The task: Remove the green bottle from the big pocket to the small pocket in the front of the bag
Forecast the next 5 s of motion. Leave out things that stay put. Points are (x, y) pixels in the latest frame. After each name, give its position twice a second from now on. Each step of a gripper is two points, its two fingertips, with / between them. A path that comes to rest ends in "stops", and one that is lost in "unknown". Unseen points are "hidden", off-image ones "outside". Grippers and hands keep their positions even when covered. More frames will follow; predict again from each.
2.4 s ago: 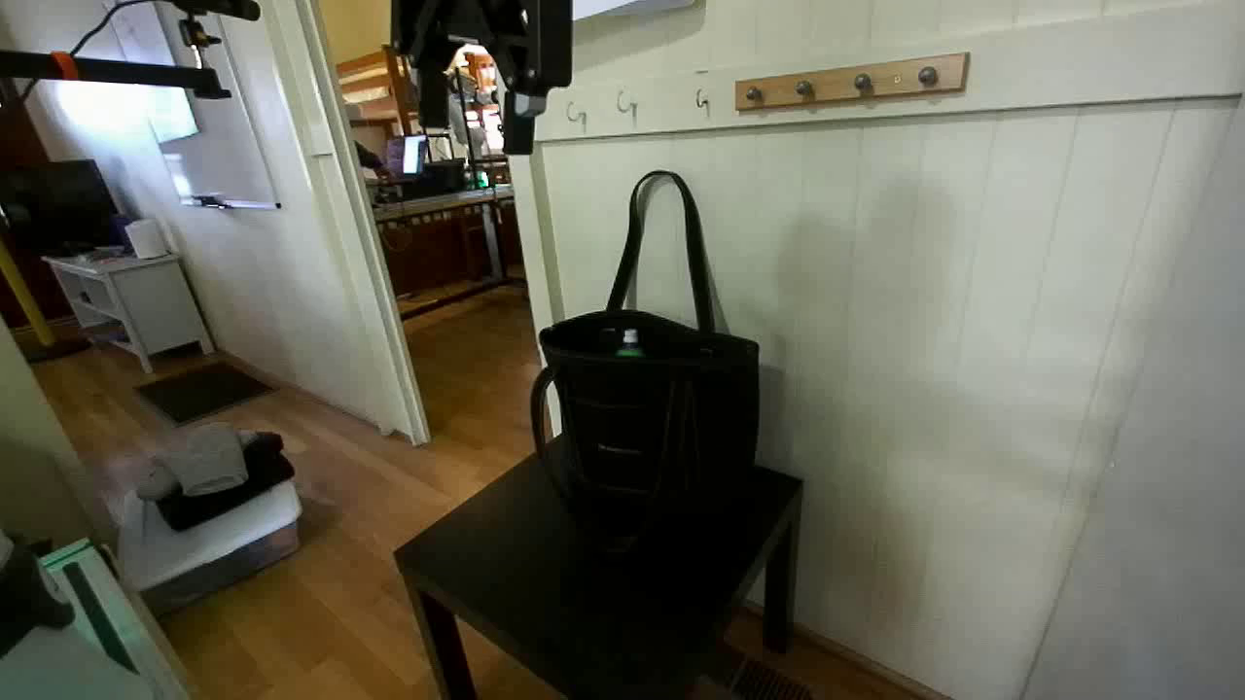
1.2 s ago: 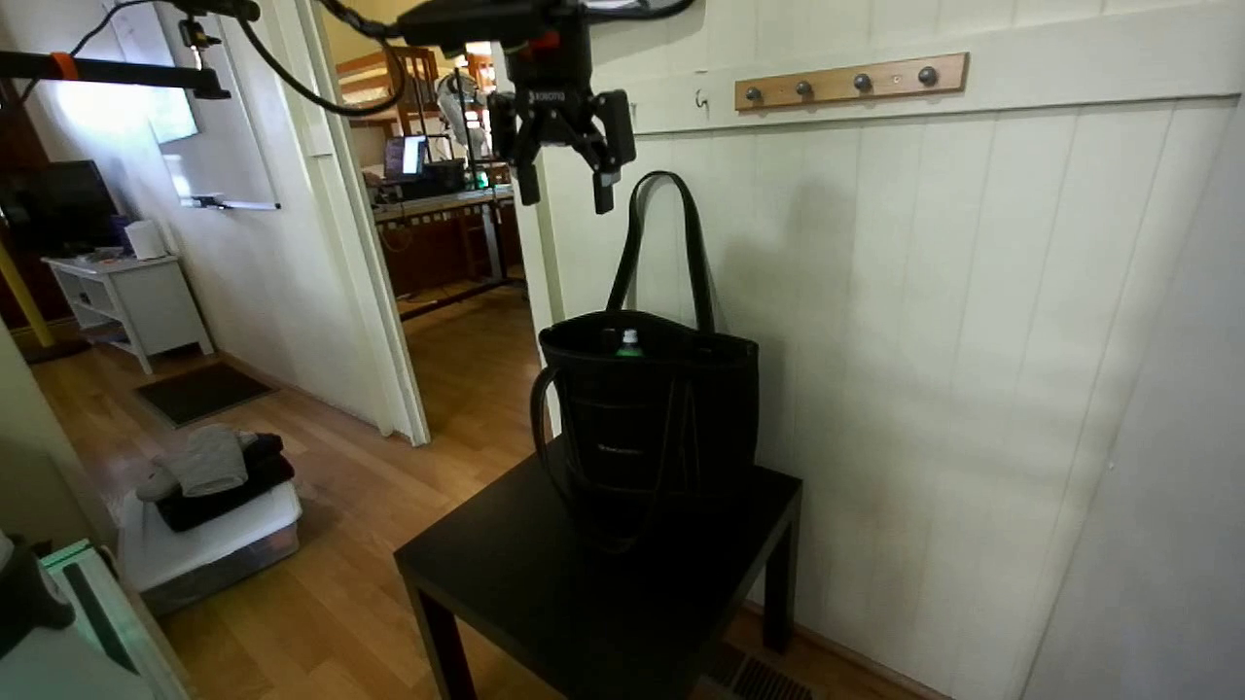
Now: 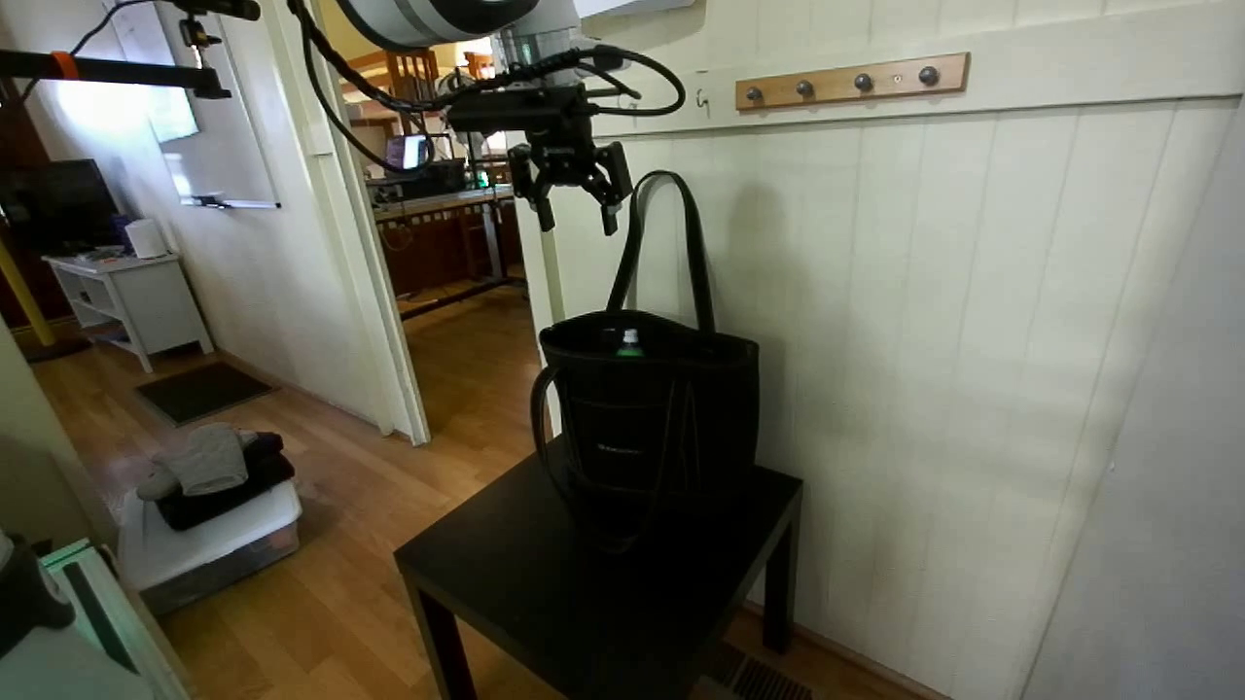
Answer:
gripper: (610, 232)/(552, 230) (627, 232)/(567, 234) (646, 252)/(592, 253) (645, 267)/(596, 263) (646, 268)/(598, 263) (637, 310)/(591, 302) (642, 331)/(600, 325) (645, 331)/(603, 325) (649, 346)/(607, 342) stops

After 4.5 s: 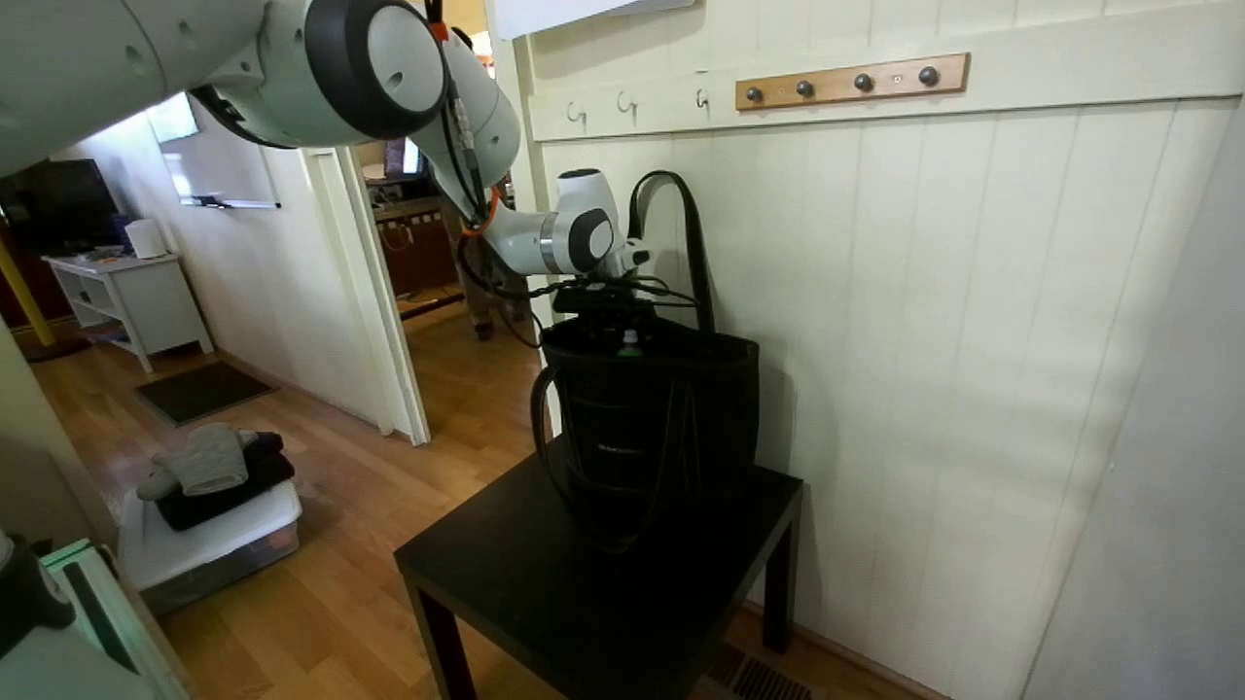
green bottle: (630, 383) (630, 383) (630, 383) (634, 386) (636, 385) (638, 379) (641, 364) (639, 346) (633, 333) (627, 316) (619, 294)
gripper: (647, 347)/(607, 346) (652, 345)/(613, 347) (655, 342)/(616, 344) (649, 346)/(622, 349) (648, 344)/(627, 347) (649, 338)/(629, 342) (647, 322)/(627, 328) (641, 300)/(622, 307) (634, 282)/(616, 291) (619, 266)/(601, 276) (605, 244)/(590, 257)

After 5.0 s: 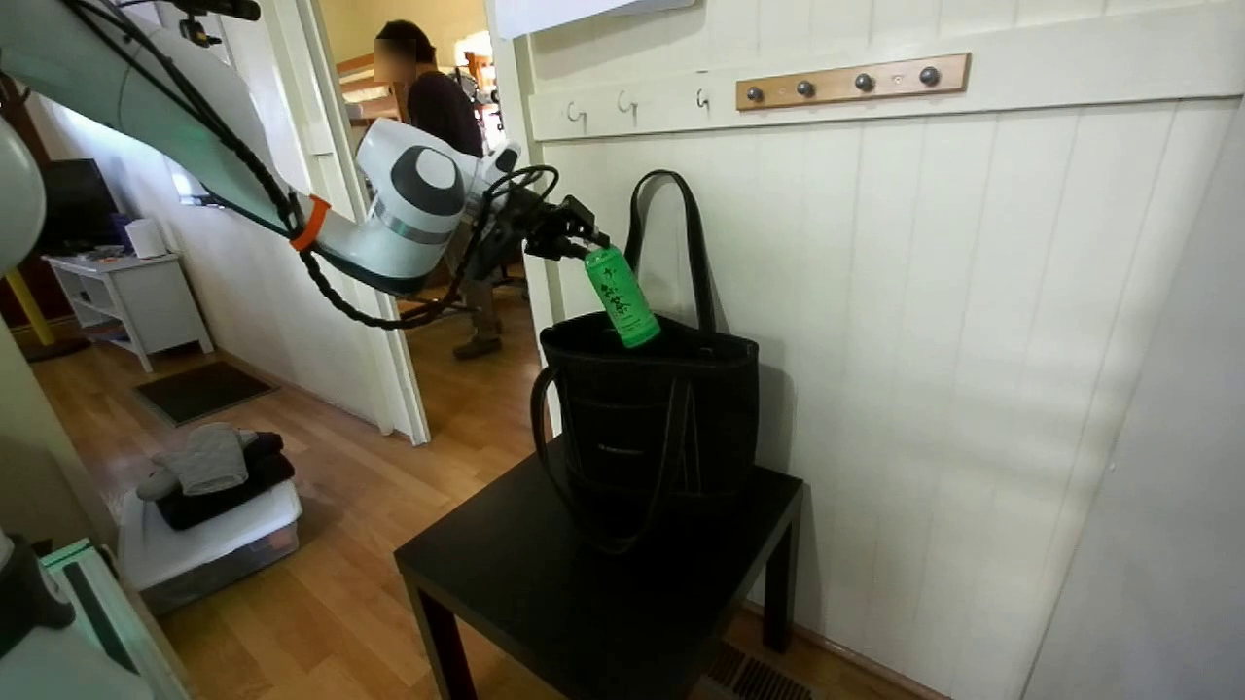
green bottle: (619, 294) (603, 304) (601, 317) (608, 332) (614, 346) (620, 352) (618, 354) (611, 365) (619, 379) (619, 393) (621, 394)
gripper: (605, 244)/(590, 257) (590, 253)/(576, 263) (593, 267)/(577, 275) (608, 279)/(589, 284) (615, 296)/(593, 299) (630, 300)/(608, 306) (618, 298)/(596, 305) (610, 315)/(588, 323) (623, 331)/(601, 337) (627, 348)/(604, 351) (631, 359)/(596, 360)

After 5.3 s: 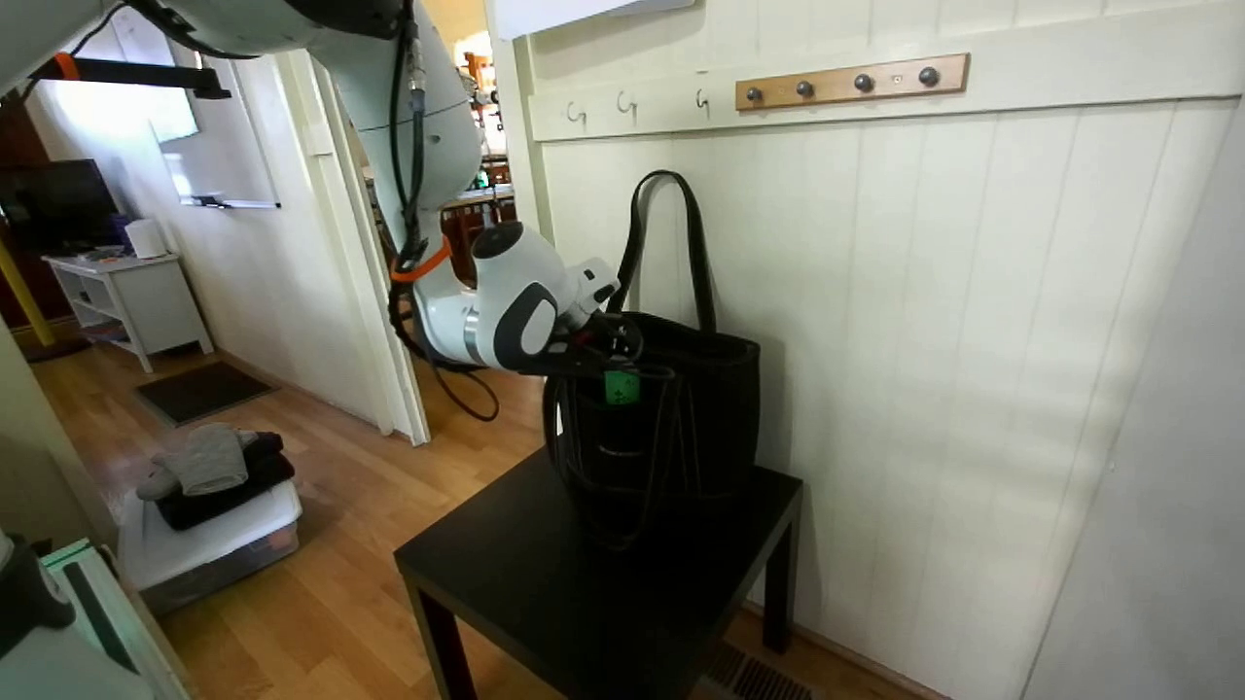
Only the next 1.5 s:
gripper: (636, 359)/(594, 358) (616, 361)/(575, 356) (595, 379)/(555, 369) (580, 386)/(541, 376)

